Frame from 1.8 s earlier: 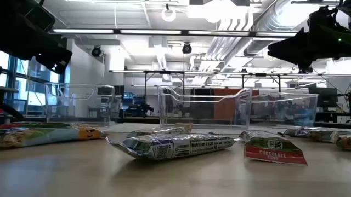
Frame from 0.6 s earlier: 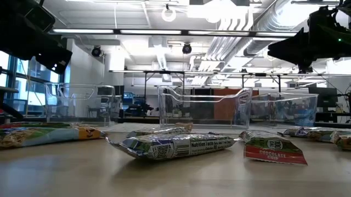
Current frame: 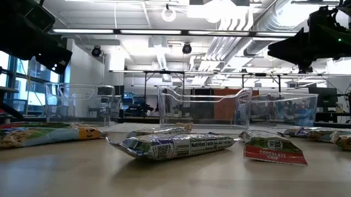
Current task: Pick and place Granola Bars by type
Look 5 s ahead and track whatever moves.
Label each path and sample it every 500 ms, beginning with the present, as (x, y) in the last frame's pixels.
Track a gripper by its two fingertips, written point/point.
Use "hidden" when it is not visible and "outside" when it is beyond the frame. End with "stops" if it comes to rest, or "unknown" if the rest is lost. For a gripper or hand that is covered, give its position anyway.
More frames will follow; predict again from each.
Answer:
red and green granola bar: (35, 127) (35, 127) (35, 127) (35, 127) (35, 127) (35, 127) (36, 125) (43, 107) (65, 69) (87, 65) (90, 100)
robot's left gripper: (69, 56)/(56, 47) (79, 50)/(68, 42) (93, 58)/(84, 54) (86, 98)/(77, 98) (79, 111)/(66, 111) (74, 117)/(65, 119) (68, 128)/(61, 132) (71, 122)/(68, 122) (98, 47)/(98, 48) (106, 73)/(108, 73) (103, 100)/(103, 101)

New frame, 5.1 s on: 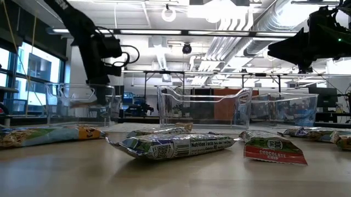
red and green granola bar: (90, 105) (90, 116) (90, 121) stops
robot's left gripper: (105, 104)/(105, 105) (102, 114)/(102, 116) (99, 109)/(100, 114) (106, 78)/(108, 75) (116, 63)/(113, 54) (121, 58)/(116, 44) (119, 64)/(115, 53) (120, 63)/(116, 53) (127, 61)/(125, 54) (128, 61)/(126, 54) (125, 62)/(122, 54)
robot's right gripper: (268, 48)/(268, 53) (268, 48)/(268, 53) (268, 48)/(268, 53) (268, 48)/(269, 53) (268, 48)/(268, 53) (268, 48)/(268, 53) (268, 47)/(269, 52) (272, 37)/(275, 42) (266, 3)/(266, 10) (271, 52)/(270, 57) (334, 97)/(331, 95)

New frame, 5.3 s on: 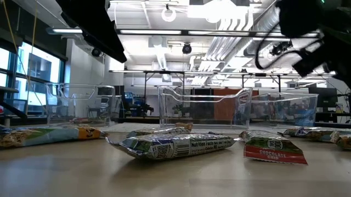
red and green granola bar: (336, 132) (333, 127) (329, 121) (327, 116) hidden hidden (97, 55) (98, 70) (101, 77) stops
robot's left gripper: (125, 62)/(122, 54) (125, 62)/(122, 54) (125, 62)/(122, 54) (115, 35)/(113, 30) outside outside outside outside outside outside outside
robot's right gripper: outside outside outside (338, 111)/(335, 111) (159, 5)/(161, 8) (116, 6)/(118, 10) (92, 70)/(95, 71) (95, 87)/(99, 88) (97, 90)/(100, 91) stops

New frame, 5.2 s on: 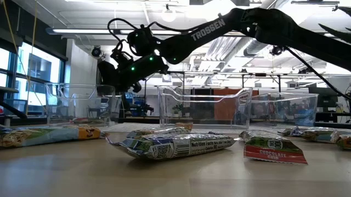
red and green granola bar: (101, 77) (97, 70) (98, 98) (100, 110) (101, 115) (103, 120) stops
orange and blue granola bar: (321, 135) (321, 135) (321, 135) (321, 135) (321, 135) (321, 135) (321, 135) (321, 135) (321, 135) (319, 135) (311, 135)
robot's right gripper: (97, 89)/(100, 90) (91, 82)/(94, 83) (91, 82)/(97, 85) (88, 56)/(93, 59) outside outside outside outside outside outside outside

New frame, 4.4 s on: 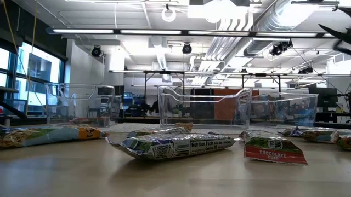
red and green granola bar: hidden (344, 134) (344, 134) (335, 66) (220, 69) (105, 72) (93, 102) (91, 115) (90, 120) stops
orange and blue granola bar: (321, 135) (311, 135) stops
robot's left gripper: outside outside outside outside outside outside outside outside (5, 29)/outside outside outside
robot's right gripper: outside outside outside (306, 57)/(306, 57) (163, 5)/(163, 5) (110, 64)/(110, 64) (96, 85)/(99, 85) (92, 56)/(99, 56) outside outside outside

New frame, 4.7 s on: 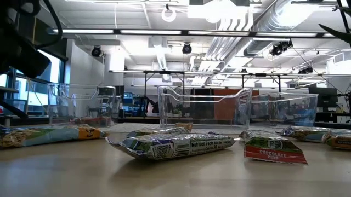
purple and green granola bar: (2, 130) (2, 127) (3, 124) (50, 102) (128, 67) (171, 55) (179, 90) (186, 110) (193, 119) hidden hidden
robot's left gripper: outside outside outside outside (141, 65)/(143, 63) (173, 54)/(174, 53) (177, 82)/(181, 81) (182, 74)/(186, 72) (184, 8)/(186, 2) (176, 3)/outside (174, 9)/(176, 2)
robot's right gripper: outside outside outside outside (204, 9)/(206, 11) (228, 38)/(229, 38) (215, 63)/(214, 64) (213, 58)/(198, 63) (188, 86)/(178, 90) (198, 112)/(178, 114) (210, 155)/(188, 149)

